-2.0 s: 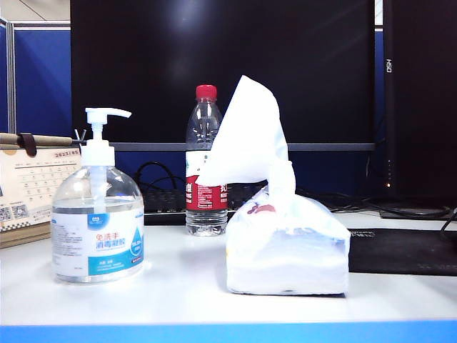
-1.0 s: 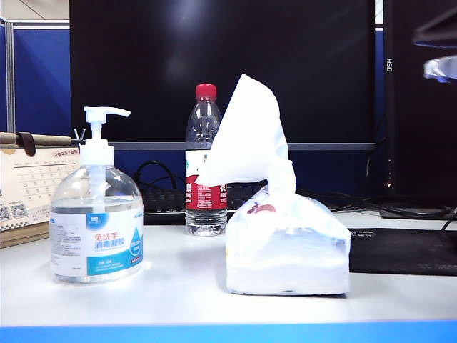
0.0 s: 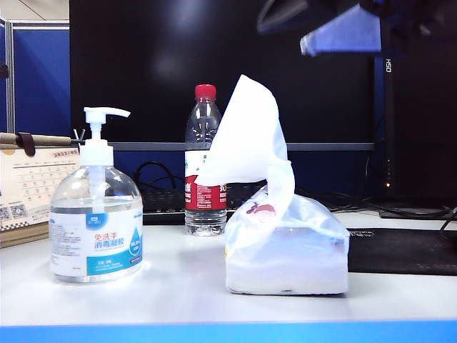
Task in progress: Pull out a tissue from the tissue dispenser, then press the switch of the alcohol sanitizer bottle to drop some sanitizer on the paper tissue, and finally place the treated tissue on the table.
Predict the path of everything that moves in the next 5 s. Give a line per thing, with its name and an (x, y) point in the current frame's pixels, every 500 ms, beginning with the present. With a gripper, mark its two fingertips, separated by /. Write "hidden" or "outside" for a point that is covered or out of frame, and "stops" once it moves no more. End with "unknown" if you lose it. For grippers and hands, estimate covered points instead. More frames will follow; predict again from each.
white paper tissue: (251, 143) (251, 143) (251, 145) (250, 151) (243, 154) (233, 152) (192, 123) (165, 123) (149, 120) (135, 118) (129, 141)
robot's left gripper: outside outside outside outside outside outside outside outside outside (21, 70)/(33, 62) (19, 62)/(31, 53)
robot's right gripper: (259, 23)/(302, 45) (253, 68)/(312, 85) (256, 113)/(316, 124) (252, 157)/(306, 163) (244, 181)/(281, 189) (261, 174)/(261, 174) (196, 122)/(197, 122) (172, 118)/(173, 118) (146, 112)/(148, 112) (114, 107)/(115, 107) (98, 74)/(100, 74)

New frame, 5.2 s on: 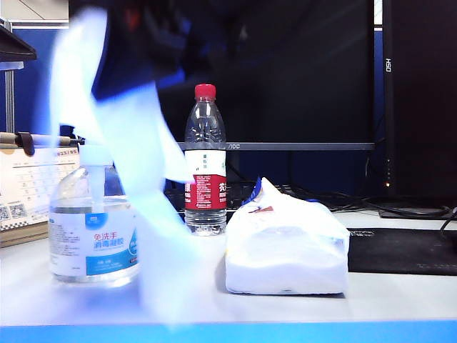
white paper tissue: (129, 154) (133, 175) (136, 178) (131, 181) (132, 178) (132, 178) (136, 177) (147, 174) (153, 176) (156, 173) (159, 171)
clear sanitizer pump bottle: (96, 213) (96, 213) (96, 213) (96, 213) (96, 213) (96, 213) (99, 213) (107, 215) stops
robot's left gripper: (19, 62)/(31, 53) (24, 52)/(36, 44) (75, 62)/(86, 57) (94, 98)/(104, 92) (103, 90)/(108, 85) (112, 101)/(113, 101) (118, 100)/(118, 100) (121, 107)/(121, 107) (115, 92)/(115, 92) (113, 88)/(113, 87) (112, 84)/(113, 83)
robot's right gripper: (95, 99)/(97, 99) (109, 137)/(110, 137) (133, 134)/(133, 133) (123, 151)/(124, 150) (138, 142)/(139, 142) (137, 142)/(138, 141) (146, 142)/(147, 142) (144, 135)/(144, 135) (154, 148)/(155, 148) (157, 138)/(158, 138) (157, 135)/(157, 135)

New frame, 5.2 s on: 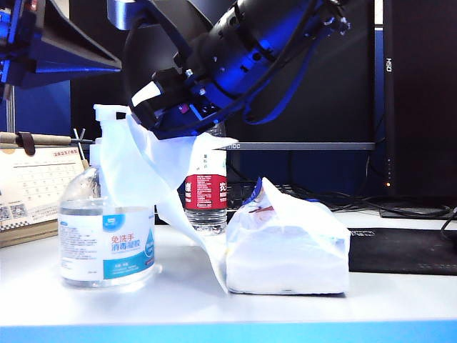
clear sanitizer pump bottle: (107, 215) (108, 215) (111, 212) (111, 212) (111, 212) (114, 212) (116, 212) stops
robot's left gripper: (115, 68)/(115, 67) (112, 96)/(112, 95) (113, 140)/(113, 140) (123, 96)/(123, 96) (116, 101)/(117, 101) (118, 105)/(119, 104) (122, 99)/(123, 98) (124, 99)/(124, 98) (122, 109)/(122, 108) (115, 160)/(116, 160) (126, 79)/(126, 78)
robot's right gripper: (157, 135)/(157, 135) (157, 135)/(157, 135) (155, 132)/(156, 132) (161, 133)/(162, 132) (156, 125)/(157, 125) (156, 125)/(156, 125) (157, 128)/(157, 128) (156, 124)/(157, 124) (160, 126)/(160, 126) (156, 126)/(157, 126) (160, 131)/(161, 131)

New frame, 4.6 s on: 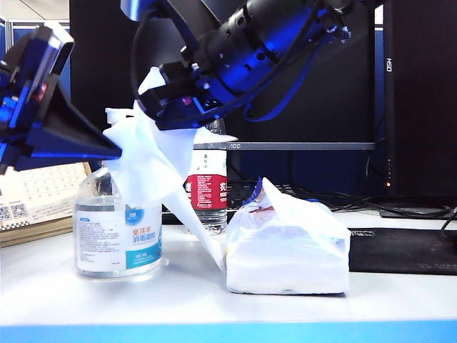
clear sanitizer pump bottle: (118, 210) (118, 210) (118, 210) (118, 210) (122, 209) (130, 207) (130, 207) (130, 207) (130, 207) (135, 207) (140, 205)
robot's left gripper: (119, 149)/(120, 149) (123, 86)/(123, 85) (128, 62)/(128, 61) (125, 93)/(126, 92) (132, 108)/(133, 108) (130, 148)/(131, 147) (135, 132)/(135, 131) (140, 97)/(140, 96) (137, 104)/(138, 103) (140, 110)/(140, 110) (132, 182)/(132, 182)

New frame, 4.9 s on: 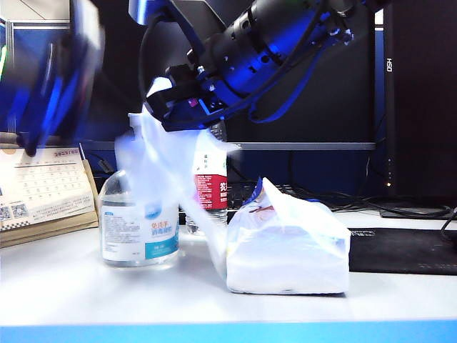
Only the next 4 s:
white paper tissue: (167, 168) (168, 172) (167, 172) (165, 129) (180, 122) (311, 157) (325, 201) (338, 243) (334, 242)
robot's left gripper: (140, 148)/(140, 147) (142, 145)/(143, 144) (117, 46)/(118, 45) outside outside outside outside outside outside
robot's right gripper: (164, 127)/(165, 127) (170, 129)/(170, 128) (174, 133)/(175, 133) (181, 69)/(182, 69) (147, 31)/(149, 32) (321, 79)/(322, 79) (369, 149)/(370, 149) (409, 244)/(410, 244) (407, 235)/(408, 235)

